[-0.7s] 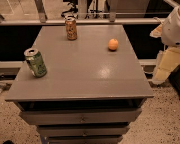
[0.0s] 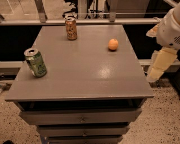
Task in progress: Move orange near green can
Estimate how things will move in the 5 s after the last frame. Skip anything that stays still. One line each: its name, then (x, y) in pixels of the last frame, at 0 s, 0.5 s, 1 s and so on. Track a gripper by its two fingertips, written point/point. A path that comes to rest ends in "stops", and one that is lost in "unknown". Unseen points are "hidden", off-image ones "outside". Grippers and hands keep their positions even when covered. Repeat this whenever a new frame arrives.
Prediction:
orange: (113, 44) (113, 44) (113, 44) (113, 44) (113, 44) (113, 44) (113, 41) (110, 35) (101, 36) (86, 42) (68, 50)
robot gripper: (150, 80)/(147, 34) (132, 71)/(137, 33) (120, 62)/(129, 33) (111, 55)/(124, 34) (105, 51)/(120, 34) (107, 48)/(114, 39) (108, 44)/(111, 39) (105, 38)/(108, 33) (96, 40)/(99, 33) (81, 46)/(84, 39) (63, 54)/(67, 47)

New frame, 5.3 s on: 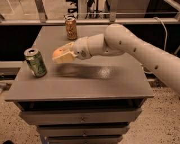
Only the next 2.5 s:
orange: (58, 55) (54, 61) (52, 65) (51, 66) stops
robot gripper: (53, 60)/(57, 52) (48, 66)/(52, 58) (46, 69)/(51, 61) (45, 73)/(53, 57) (46, 80)/(58, 52) (65, 67)/(76, 42)

